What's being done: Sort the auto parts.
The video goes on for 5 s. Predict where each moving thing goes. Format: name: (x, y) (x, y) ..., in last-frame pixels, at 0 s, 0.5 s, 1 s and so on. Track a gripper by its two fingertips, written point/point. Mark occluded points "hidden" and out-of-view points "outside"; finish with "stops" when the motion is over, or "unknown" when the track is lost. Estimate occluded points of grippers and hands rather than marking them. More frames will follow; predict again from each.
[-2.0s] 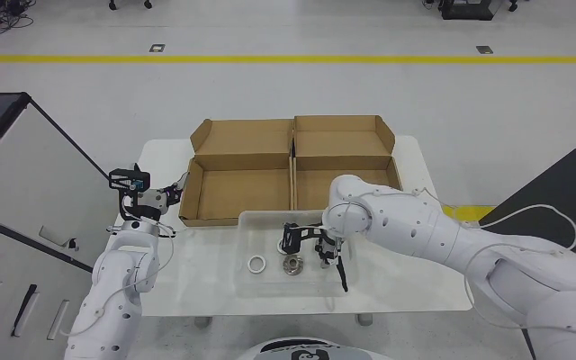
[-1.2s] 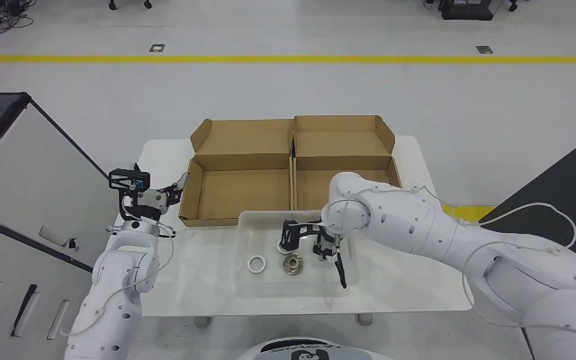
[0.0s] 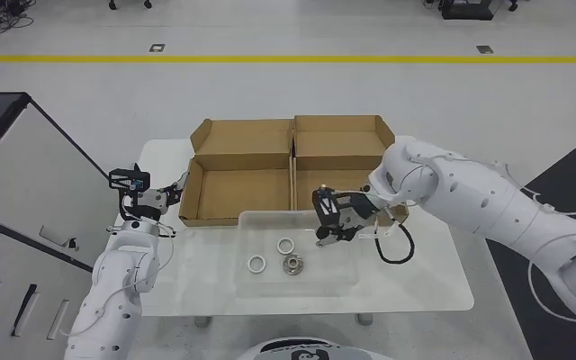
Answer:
small silver bolt: (318, 245) (295, 239) (292, 237) (289, 236) (286, 210) (303, 215) (320, 220) (332, 219) (338, 190) (376, 158) (387, 164)
robot's right gripper: (319, 240)/(319, 240) (297, 234)/(297, 234) (294, 233)/(294, 233) (291, 232)/(291, 231) (285, 204)/(285, 204) (325, 216)/(325, 215) (329, 216)/(329, 215) (328, 214)/(327, 213) (328, 183)/(328, 182) (382, 143)/(381, 141) (353, 158)/(353, 156)

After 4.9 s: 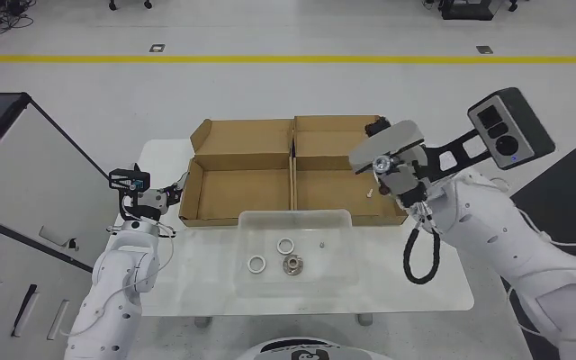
small silver bolt: (383, 165) (405, 162) (412, 160) (364, 162) (365, 160) (401, 155) (406, 155) (396, 148) (378, 135) (361, 123) hidden
robot's right gripper: (378, 154)/(377, 152) (335, 161)/(334, 160) (431, 145)/(430, 144) (356, 148)/(355, 147) (359, 149)/(358, 147) (400, 144)/(399, 142) (400, 144)/(399, 142) (367, 133)/(366, 132) (368, 125)/(368, 124) (361, 120)/(361, 119) (364, 132)/(364, 132)

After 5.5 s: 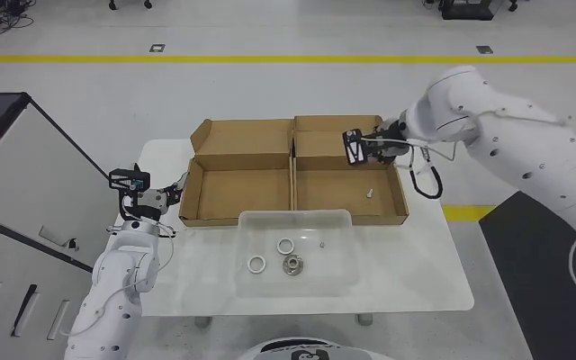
robot's right gripper: (365, 155)/(365, 154) (356, 169)/(356, 169) (356, 179)/(356, 179) (359, 188)/(358, 188) (359, 194)/(359, 194) (361, 197)/(361, 197) (360, 204)/(360, 189) (361, 205)/(358, 163) (358, 196)/(351, 148) (348, 219)/(335, 165) (342, 229)/(327, 174)

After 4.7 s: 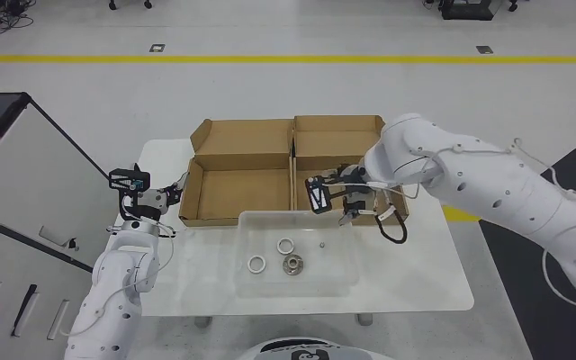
robot's right gripper: (343, 228)/(328, 173) (342, 229)/(327, 174) (321, 240)/(320, 186) (319, 253)/(325, 201) (326, 266)/(327, 210) (338, 275)/(332, 219) (333, 273)/(325, 219) (329, 270)/(326, 220) (326, 265)/(325, 228) (322, 259)/(322, 234) (323, 256)/(323, 233)

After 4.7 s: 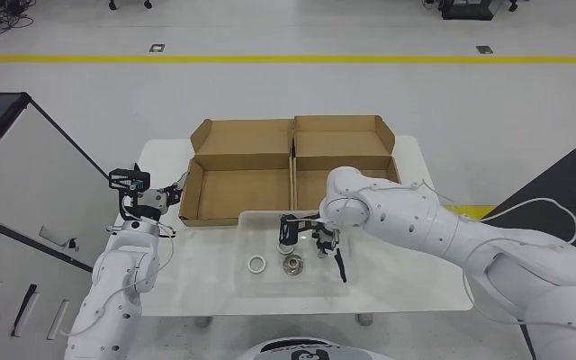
robot's right gripper: (322, 258)/(323, 234) (322, 256)/(323, 234) (322, 256)/(323, 236) (323, 252)/(324, 238) (324, 250)/(324, 241) (324, 245)/(324, 244) (323, 243)/(323, 243) (318, 240)/(318, 240) (315, 240)/(315, 239) (311, 233)/(311, 232) (314, 213)/(313, 212)

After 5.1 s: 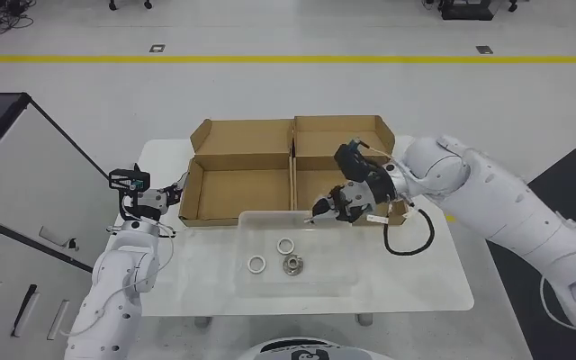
small silver bolt: (308, 221) (298, 209) (294, 204) (303, 196) (354, 187) (412, 184) (412, 184) (484, 168) (447, 167) (402, 175) (403, 172)
robot's right gripper: (310, 218)/(310, 218) (295, 202)/(294, 202) (295, 201)/(295, 201) (297, 191)/(296, 190) (352, 186)/(350, 186) (400, 183)/(398, 182) (399, 183)/(397, 182) (454, 175)/(451, 174) (443, 165)/(441, 164) (373, 177)/(371, 176) (463, 169)/(461, 169)

